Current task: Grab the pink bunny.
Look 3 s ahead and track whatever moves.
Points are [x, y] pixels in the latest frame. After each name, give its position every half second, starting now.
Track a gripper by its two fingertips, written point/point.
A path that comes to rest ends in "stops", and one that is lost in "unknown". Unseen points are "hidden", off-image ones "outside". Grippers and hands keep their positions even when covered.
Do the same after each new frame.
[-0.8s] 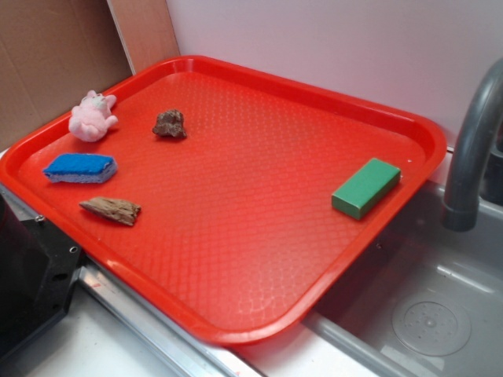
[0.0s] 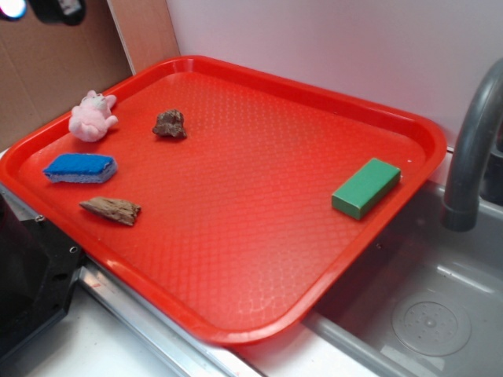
pink plush bunny: [93, 117] [93, 117] [93, 117] [106, 113] [115, 87] [108, 42] hidden
robot's right gripper: [32, 23]/[81, 25] [55, 82]/[104, 76] [48, 118]/[96, 112] [96, 123]/[141, 121] [124, 111]/[158, 111] [122, 42]/[154, 45] outside

